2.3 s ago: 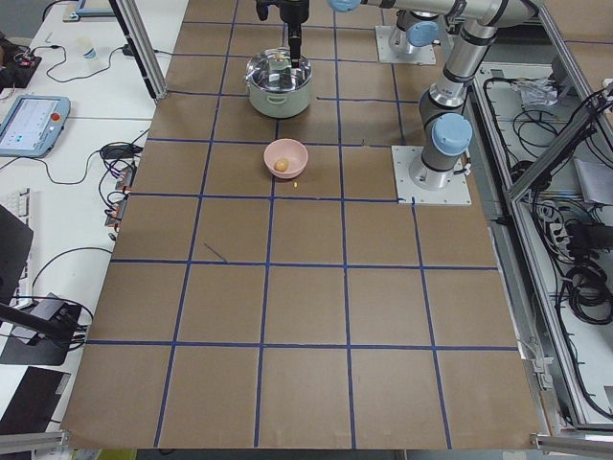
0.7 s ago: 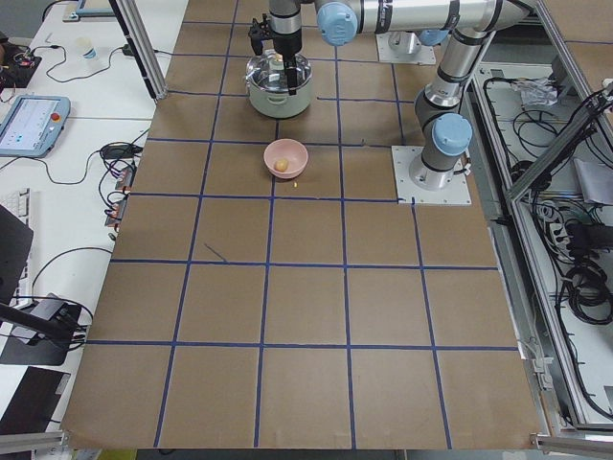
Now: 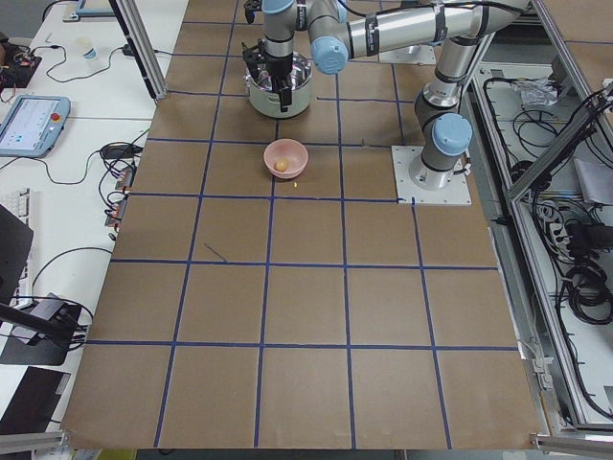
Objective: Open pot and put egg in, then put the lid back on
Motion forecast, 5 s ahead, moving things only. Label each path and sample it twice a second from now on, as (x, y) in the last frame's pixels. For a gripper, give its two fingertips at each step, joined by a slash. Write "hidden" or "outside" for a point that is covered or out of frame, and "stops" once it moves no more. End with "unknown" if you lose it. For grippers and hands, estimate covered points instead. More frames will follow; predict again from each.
glass pot lid: (279, 70) (279, 70) (279, 70) (279, 70) (276, 46) (275, 21) (283, 13) (292, 4) (296, 1) stops
left gripper: (275, 52)/(275, 44) (276, 56)/(276, 49) (277, 60)/(277, 54) (279, 65)/(279, 59) (275, 41)/(275, 36) (272, 18)/(272, 14) outside outside outside outside outside
right gripper: (284, 112)/(284, 105) (284, 124)/(286, 118) (284, 135)/(287, 130) (284, 147)/(288, 142) (281, 148)/(294, 150) (277, 148)/(300, 157) (276, 150)/(298, 159) (274, 152)/(297, 161) (273, 155)/(295, 163) stops

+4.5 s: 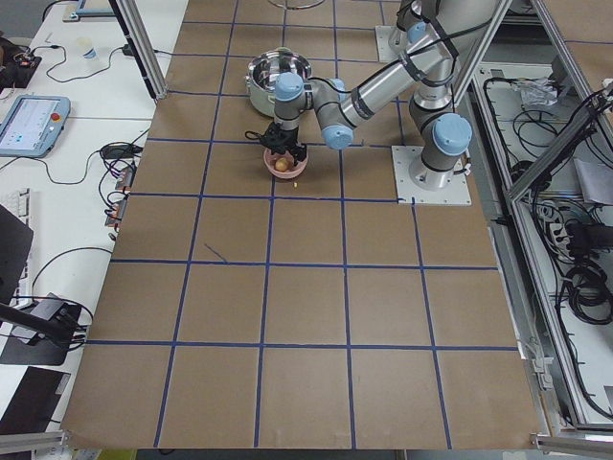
brown egg: (282, 165) (282, 165) (282, 165) (282, 165) (282, 165) (282, 166) (276, 159) (270, 151) (266, 128) (265, 95) (265, 86)
right gripper: (272, 157)/(294, 166) (272, 158)/(293, 167) (272, 160)/(292, 168) (273, 161)/(291, 169) (275, 162)/(290, 169) (277, 163)/(288, 168) (272, 156)/(282, 161) (267, 148)/(276, 154) (263, 125)/(273, 131) (261, 92)/(271, 98) (261, 83)/(271, 88)

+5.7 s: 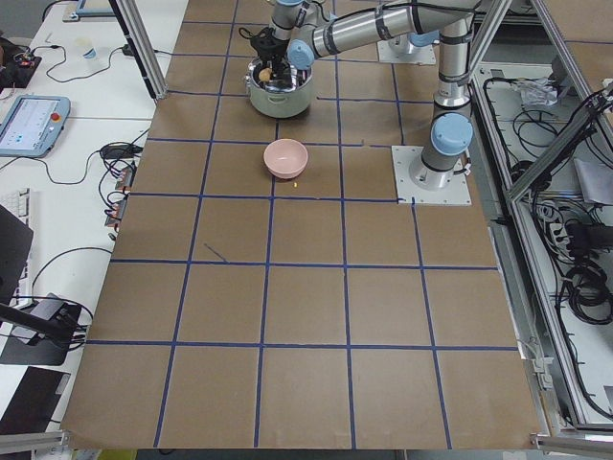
glass pot lid: (297, 0) (297, 0) hidden hidden hidden hidden (274, 53) (275, 58) (276, 64) (277, 68) (278, 69)
left gripper: outside outside outside outside outside outside (275, 47)/(275, 43) (276, 52)/(276, 48) (276, 59)/(276, 55) (278, 63)/(278, 59) (279, 66)/(279, 61)
right gripper: (262, 72)/(271, 78) (262, 75)/(273, 80) (260, 74)/(274, 80) (257, 72)/(276, 79) (266, 73)/(283, 77) (283, 75)/(292, 75) (300, 78)/(302, 72) (304, 77)/(304, 70) stops

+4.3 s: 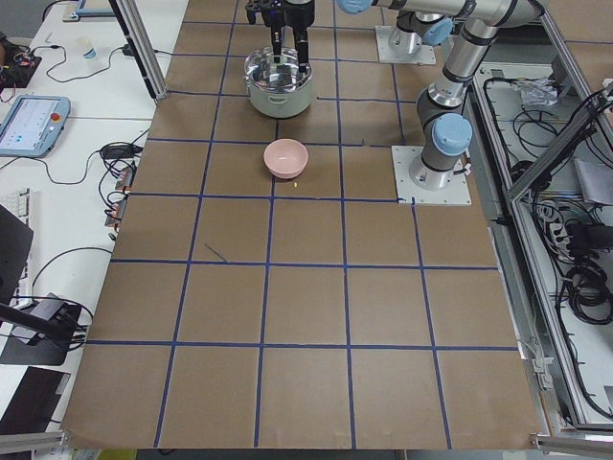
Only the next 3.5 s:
left gripper: (277, 62)/(277, 58) (278, 65)/(278, 60) (280, 66)/(280, 61) (280, 66)/(280, 59) (285, 59)/(285, 51) (290, 50)/(290, 43) (294, 44)/(294, 37) (295, 42)/(295, 34)

